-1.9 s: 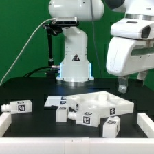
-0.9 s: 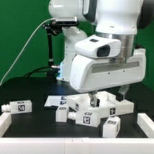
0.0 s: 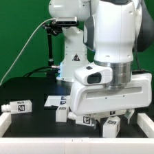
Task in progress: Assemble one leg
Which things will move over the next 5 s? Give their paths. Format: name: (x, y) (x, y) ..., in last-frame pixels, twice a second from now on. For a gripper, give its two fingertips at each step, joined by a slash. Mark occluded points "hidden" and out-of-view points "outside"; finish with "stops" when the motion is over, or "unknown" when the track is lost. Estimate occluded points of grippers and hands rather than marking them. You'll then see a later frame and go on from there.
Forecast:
white table leg: (112, 127) (112, 127) (94, 114) (77, 101) (64, 94) (54, 101) (33, 120) (32, 121) stops
gripper: (98, 128)/(122, 124) (100, 131)/(123, 127) (107, 130)/(117, 128) (91, 104)/(100, 102) (59, 97)/(69, 95) (42, 103)/(52, 102) (26, 124)/(36, 122) (23, 124)/(41, 121) (54, 102)/(76, 98) (58, 102)/(79, 98) (85, 112)/(103, 108)

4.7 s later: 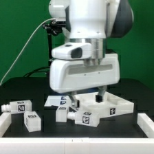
white table leg: (84, 118) (84, 118) (84, 118) (86, 118) (84, 111) (74, 100) (64, 96) (54, 91) (46, 93) (45, 101) (44, 105)
gripper: (72, 105)/(91, 101) (84, 112)/(103, 107) (84, 120)/(101, 116) (86, 122)/(97, 119) (83, 120)/(91, 118) (72, 97)/(80, 95) (68, 91)/(77, 90) (41, 92)/(51, 91) (41, 97)/(50, 97) (39, 106)/(48, 105) (36, 105)/(53, 104)

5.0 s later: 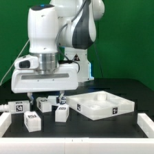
white square tabletop: (100, 105) (100, 105) (100, 105) (100, 105) (100, 105) (100, 102) (98, 97) (100, 100) (105, 106) (109, 111) (116, 128)
gripper: (36, 105)/(53, 104) (55, 93)/(76, 91) (76, 101)/(96, 98) (72, 109)/(91, 107) (73, 111)/(90, 108) (79, 107)/(82, 106) (68, 97)/(69, 97) (69, 98)/(70, 98) (75, 111)/(77, 111) (75, 112)/(77, 112) (81, 131)/(83, 131)

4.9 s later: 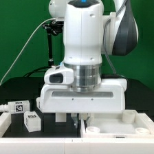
white table leg: (61, 113) (61, 113) (61, 113) (61, 113) (61, 113) (61, 113) (61, 113) (61, 113) (61, 113) (62, 111) (63, 108)
gripper: (81, 128)/(83, 128) (81, 131)/(83, 131) (75, 126)/(85, 126) (59, 105)/(84, 105) (52, 102)/(77, 102) (51, 98)/(75, 99) (48, 100)/(71, 100) (47, 106)/(70, 107) (49, 109)/(71, 110) (49, 110)/(71, 111) (55, 110)/(64, 111)

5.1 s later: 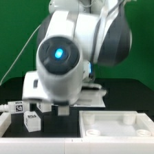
white table leg: (64, 108) (92, 85) (100, 89) (117, 93) (134, 96) (140, 98) (142, 104) (144, 110) (144, 115) (145, 117) (145, 117)
gripper: (56, 107)/(66, 108) (86, 82)/(96, 82) (95, 85)/(105, 86) (112, 83)/(123, 83) (130, 88)/(141, 88) (132, 92)/(144, 92) (134, 98)/(147, 97) (135, 103)/(147, 103) (137, 110)/(149, 110) (137, 111)/(149, 111) (133, 111)/(152, 111)

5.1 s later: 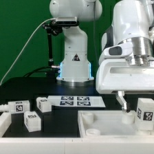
gripper: (130, 111)/outside (130, 110)/outside (132, 108)/outside (136, 109)/outside (139, 108)/(153, 109) (142, 108)/(153, 111) (140, 109)/(152, 111) (127, 110)/outside (133, 110)/outside (140, 110)/(153, 110) (137, 110)/(148, 112)

